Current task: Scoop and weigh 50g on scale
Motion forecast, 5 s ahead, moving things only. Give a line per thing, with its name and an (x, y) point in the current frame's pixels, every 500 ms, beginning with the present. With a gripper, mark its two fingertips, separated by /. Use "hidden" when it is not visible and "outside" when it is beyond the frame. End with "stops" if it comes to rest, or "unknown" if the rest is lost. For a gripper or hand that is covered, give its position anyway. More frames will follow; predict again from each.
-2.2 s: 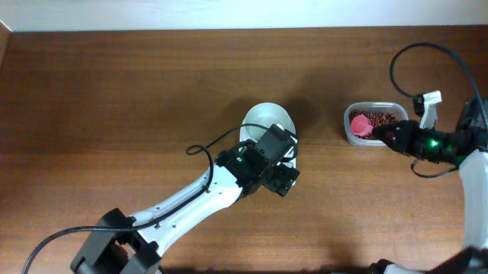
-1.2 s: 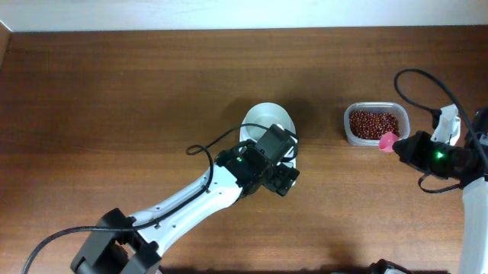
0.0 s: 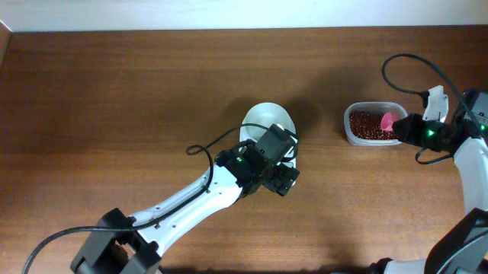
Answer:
pink measuring scoop: (390, 123) (384, 122) (379, 125) (376, 127) (374, 126) (373, 126) (370, 125) (369, 124) (373, 123) stops
robot's right gripper: (394, 126)/(395, 126) (387, 125)/(387, 125) (374, 130)/(374, 130) (384, 129)/(384, 129) (383, 127)/(384, 127) (378, 127)/(378, 127) (375, 126)/(375, 127) (376, 125)/(376, 125) (380, 124)/(380, 125) (382, 125)/(382, 126) (386, 126)/(386, 126)

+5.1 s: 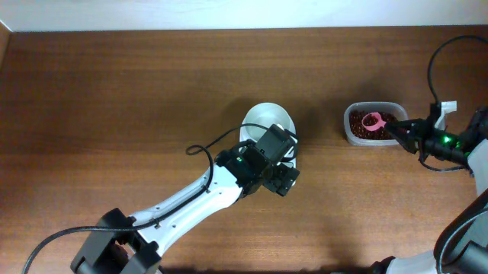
pink measuring scoop: (375, 122) (382, 114) (378, 118) (358, 124) (353, 126) stops
robot's left gripper: (259, 155)/(290, 176) (259, 155)/(290, 176) (261, 153)/(292, 174) (259, 156)/(288, 177) (279, 178)/(279, 178) (275, 176)/(275, 176) (275, 170)/(275, 170) (275, 168)/(275, 168) (274, 169)/(274, 169) (271, 167)/(271, 167) (259, 141)/(259, 141)
robot's right gripper: (386, 126)/(386, 126) (397, 120)/(397, 120) (392, 125)/(392, 125) (375, 132)/(375, 132) (368, 132)/(368, 132) stops

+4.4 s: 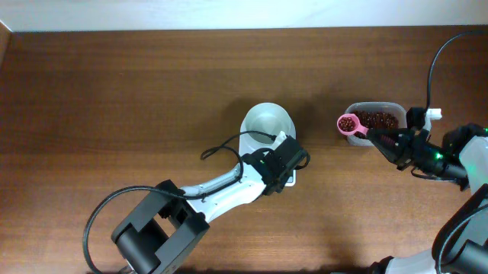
pink measuring scoop: (352, 126) (352, 126) (352, 127) (352, 129) (352, 129) (347, 126) (339, 124) (335, 115) (309, 109) (285, 111) (278, 112)
robot's left gripper: (270, 167)/(270, 167) (273, 153)/(273, 153) (216, 136)/(216, 136) (201, 136)/(226, 168) (201, 135)/(223, 170) stops
robot's right gripper: (368, 132)/(368, 132) (367, 133)/(367, 133) (367, 133)/(367, 134) (366, 135)/(366, 135) (366, 135)/(366, 135) (363, 132)/(363, 132) (360, 128)/(360, 128) (356, 114)/(356, 114) (320, 108)/(320, 108) (296, 112)/(296, 112) (285, 116)/(285, 116)

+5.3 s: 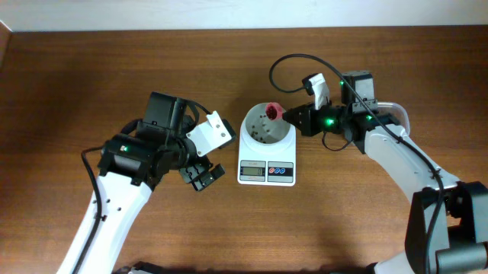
pink measuring scoop: (276, 112) (276, 109) (278, 108) (279, 106) (280, 103) (275, 109) (272, 112) (346, 112) (375, 121) (367, 131) (374, 126)
robot's right gripper: (285, 115)/(285, 115) (285, 113)/(285, 112) (286, 112)/(286, 112) (288, 110)/(288, 109) (289, 108)/(289, 108) (284, 116)/(284, 116) (278, 117)/(278, 117) (339, 127)/(340, 127) (378, 134)/(379, 134) (370, 135)/(370, 135) (385, 130)/(386, 131)

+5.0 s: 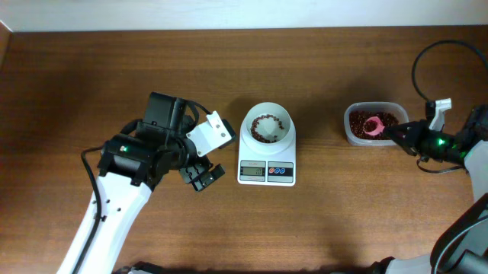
pink measuring scoop: (374, 126) (369, 119) (354, 104) (300, 94) (284, 97) (278, 107) (274, 114) (273, 115) (279, 111) (269, 107) (321, 96)
robot's right gripper: (385, 130)/(386, 131) (381, 124)/(381, 124) (365, 109)/(365, 109) (313, 97)/(313, 97) (296, 99)/(296, 100) (288, 111)/(288, 111) (282, 118)/(282, 118) (282, 120)/(282, 120) (286, 117)/(287, 117) (275, 115)/(275, 115) (326, 105)/(326, 105)

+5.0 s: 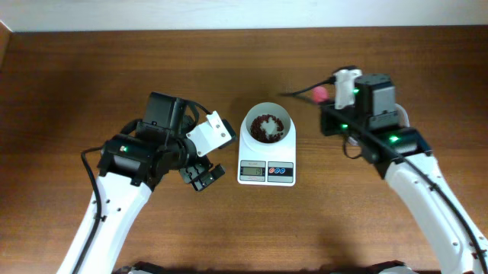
pink measuring scoop: (321, 96) (342, 106) (363, 114) (385, 119) hidden (380, 131) (384, 124) (382, 119) (373, 113) (330, 108) (273, 117)
robot's right gripper: (326, 105)/(326, 105) (353, 117)/(354, 117) (367, 117)/(367, 118) (388, 123)/(389, 123) (395, 133)/(395, 133) (380, 136)/(380, 136) (395, 128)/(395, 128) (393, 124)/(393, 124) (391, 118)/(391, 118) (341, 110)/(341, 110) (285, 118)/(285, 118)

